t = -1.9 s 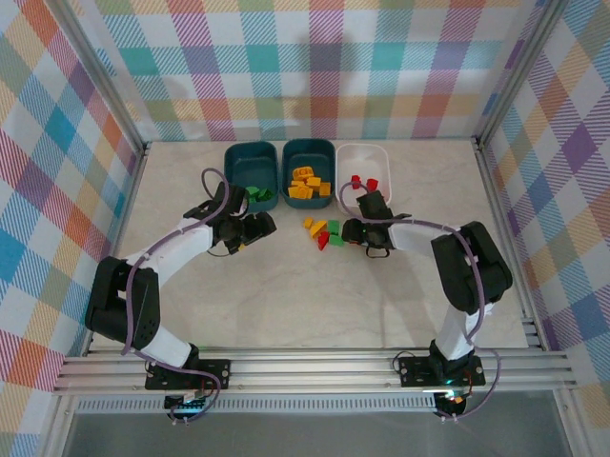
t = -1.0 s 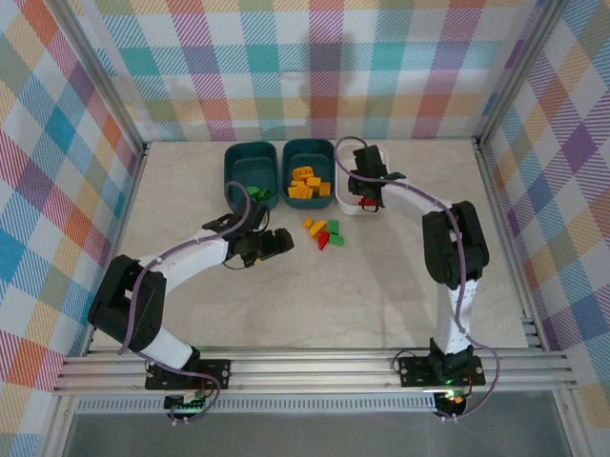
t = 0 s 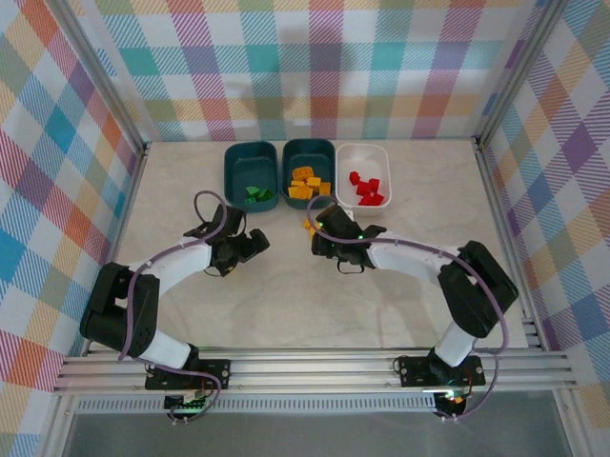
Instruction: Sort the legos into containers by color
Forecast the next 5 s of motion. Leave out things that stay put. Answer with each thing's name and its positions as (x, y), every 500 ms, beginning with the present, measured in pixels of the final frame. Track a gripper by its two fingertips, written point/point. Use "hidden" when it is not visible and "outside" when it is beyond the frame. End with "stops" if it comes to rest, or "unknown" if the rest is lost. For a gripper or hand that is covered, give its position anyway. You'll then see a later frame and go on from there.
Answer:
robot's left gripper: (235, 263)/(262, 246) (232, 264)/(259, 247) (230, 265)/(258, 248) (230, 265)/(258, 250) (265, 252)/(296, 249) (288, 237)/(311, 238) (304, 229)/(322, 231) (310, 229)/(321, 231) (316, 236)/(322, 237) (307, 209)/(313, 210) (303, 181)/(312, 181)
robot's right gripper: (319, 243)/(336, 245) (311, 245)/(327, 248) (322, 242)/(329, 244) (328, 239)/(334, 240) (356, 189)/(361, 191) (362, 185)/(380, 191) (370, 230)/(388, 236) stops

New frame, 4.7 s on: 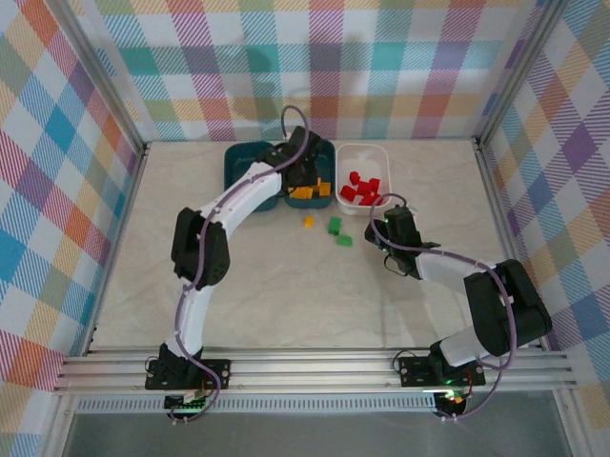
small yellow lego brick: (309, 222) (309, 222) hidden hidden hidden hidden hidden hidden (304, 184) stops
robot's left gripper: (301, 177)/(307, 177) (300, 184)/(321, 183) (299, 213)/(317, 215) (297, 219)/(315, 223) (304, 221)/(311, 222) (310, 172)/(316, 172) (298, 182)/(320, 181) (320, 188)/(342, 192) (323, 223)/(344, 229) (328, 224)/(337, 226) (242, 169)/(251, 166)

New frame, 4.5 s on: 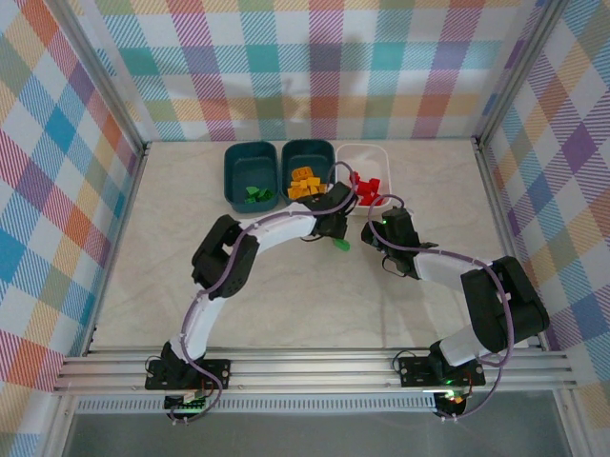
oblong green lego brick: (341, 245) (341, 245) (341, 245) (341, 245) hidden hidden hidden hidden hidden hidden (264, 194)
robot's left gripper: (328, 224)/(337, 227) (243, 169)/(252, 166) (236, 187)/(259, 179) (216, 229)/(242, 214) (211, 264)/(237, 248) (213, 268)/(239, 253) (212, 270)/(238, 253) (208, 283)/(233, 264) (210, 286)/(236, 267) (195, 249)/(222, 229) (188, 228)/(221, 215)
robot's right gripper: (369, 230)/(387, 238) (366, 232)/(384, 240) (362, 232)/(381, 240) (329, 235)/(353, 237) (320, 246)/(342, 245) (326, 248)/(341, 247) (321, 235)/(326, 235) (262, 189)/(267, 188) (250, 180)/(268, 177) (279, 197)/(307, 186) (316, 217)/(347, 199)

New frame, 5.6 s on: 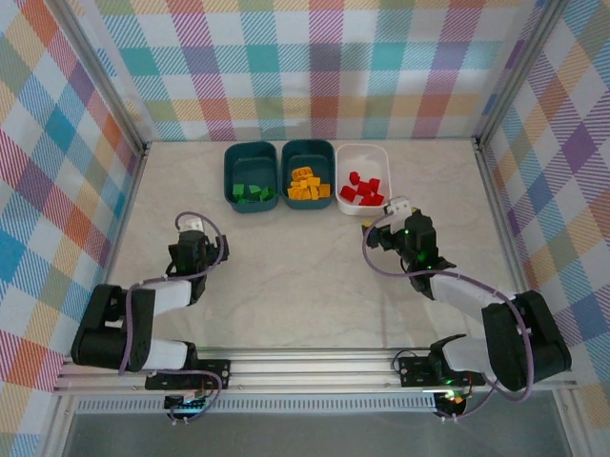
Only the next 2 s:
robot's left gripper: (184, 244)/(217, 238) (194, 228)/(226, 225) stops
robot's right gripper: (368, 222)/(400, 211) (381, 217)/(414, 208) (398, 224)/(431, 221) (407, 216)/(439, 218) (405, 217)/(438, 218)

